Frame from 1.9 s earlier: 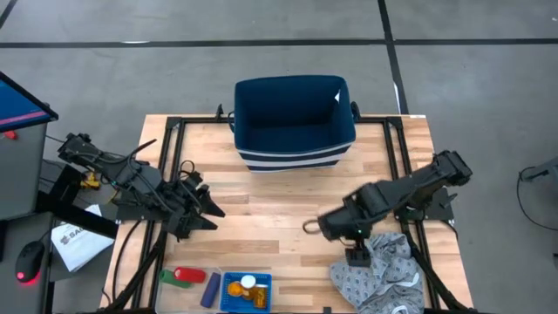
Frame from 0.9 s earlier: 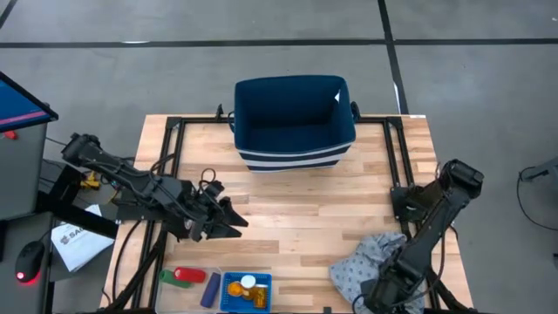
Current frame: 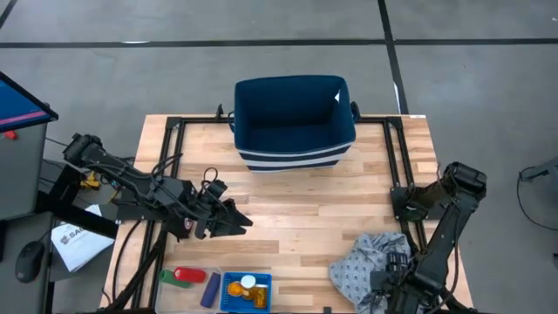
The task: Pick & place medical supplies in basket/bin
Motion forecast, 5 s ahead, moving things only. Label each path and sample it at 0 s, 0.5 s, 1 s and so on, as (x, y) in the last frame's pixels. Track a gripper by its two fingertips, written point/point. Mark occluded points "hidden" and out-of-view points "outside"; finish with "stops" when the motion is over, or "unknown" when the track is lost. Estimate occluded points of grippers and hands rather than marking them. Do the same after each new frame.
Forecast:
grey patterned hospital gown: (380, 276) (380, 276) (380, 276) (369, 261) (360, 246) (345, 226) (320, 202) (294, 179) (298, 145) (300, 120) (294, 131)
robot's left gripper: (252, 224)/(246, 231) (252, 224)/(246, 231) (252, 224)/(246, 231) (252, 224)/(246, 231) (252, 226)/(245, 233) (249, 233)/(241, 240) (243, 243)/(232, 251) (238, 250)/(226, 262) (240, 246)/(228, 259) (242, 240)/(232, 254) (242, 238)/(232, 251)
robot's right gripper: (391, 299)/(390, 282) outside/(402, 299) (398, 312)/(398, 310) (384, 296)/(384, 296) (356, 254)/(356, 254) (331, 250)/(331, 250) (292, 204)/(292, 204) (292, 140)/(292, 140) (309, 77)/(309, 77) (290, 41)/(290, 41) (286, 93)/(286, 93)

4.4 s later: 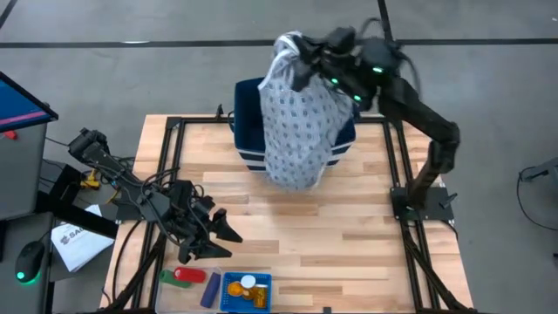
grey patterned hospital gown: (301, 118) (295, 128) (289, 139) (288, 141) (288, 141) (288, 141) (288, 143) (289, 148) (289, 140) (286, 140) (282, 137)
robot's left gripper: (241, 242)/(231, 255) (242, 238)/(232, 252) (237, 231)/(225, 245) (226, 214)/(211, 230) (218, 202)/(202, 216) (212, 199)/(194, 212) (211, 200)/(194, 214) (212, 198)/(195, 214) (212, 196)/(196, 212) stops
robot's right gripper: (296, 37)/(296, 37) (283, 82)/(283, 82) (290, 80)/(298, 76) (303, 158)/(317, 146) (275, 187)/(292, 183) (269, 187)/(285, 186) (281, 194)/(281, 194) (311, 122)/(311, 122) (280, 110)/(280, 110) (265, 115)/(265, 115) (270, 100)/(270, 100)

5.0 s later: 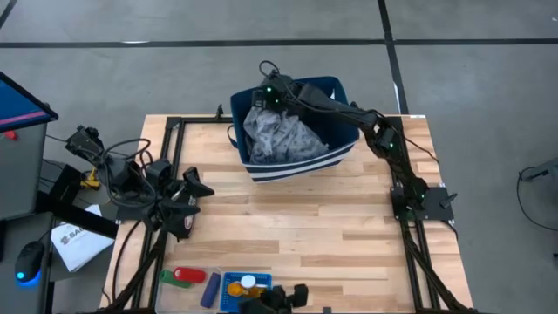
grey patterned hospital gown: (282, 137) (281, 127) (281, 128) (279, 126) stops
robot's left gripper: (213, 193)/(199, 209) (210, 188)/(196, 203) (211, 188)/(197, 203) (210, 191)/(196, 207) (215, 172)/(214, 187) (223, 173)/(223, 173) (211, 180)/(211, 180) (221, 189)/(221, 189) stops
robot's right gripper: (270, 100)/(270, 100) (280, 87)/(280, 87) (268, 95)/(272, 96) (278, 88)/(291, 86) (302, 121)/(314, 112) (316, 147)/(329, 138) (318, 156)/(332, 149) (315, 163)/(329, 156) (315, 166)/(329, 158) (303, 170)/(314, 158) (259, 184)/(260, 167)

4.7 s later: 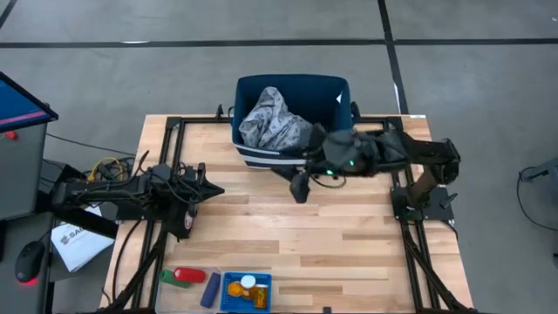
robot's right gripper: (274, 168)/(282, 153) (273, 198)/(269, 182) (336, 192)/(332, 178) (349, 187)/(348, 176) (352, 179)/(354, 169) (350, 185)/(351, 174) (348, 191)/(349, 180) stops

